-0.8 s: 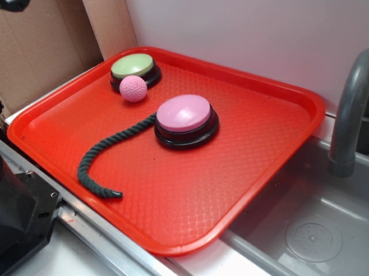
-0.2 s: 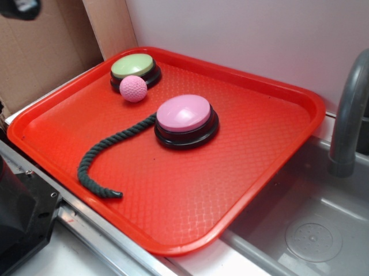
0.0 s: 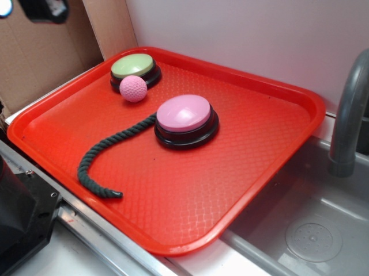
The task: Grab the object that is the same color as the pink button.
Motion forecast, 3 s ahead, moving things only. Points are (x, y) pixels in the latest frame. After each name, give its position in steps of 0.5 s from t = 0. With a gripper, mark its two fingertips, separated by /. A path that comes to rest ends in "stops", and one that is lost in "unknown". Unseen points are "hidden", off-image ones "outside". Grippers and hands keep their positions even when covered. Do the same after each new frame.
pink golf ball: (133, 89) (133, 89) (133, 89) (135, 89) (137, 89) (138, 89) (116, 74)
robot's right gripper: (8, 18)/(53, 22) (59, 48)/(109, 43) (91, 75)/(133, 64) (104, 95)/(142, 84) (115, 98)/(148, 89) (124, 97)/(143, 92) (106, 74)/(123, 73)

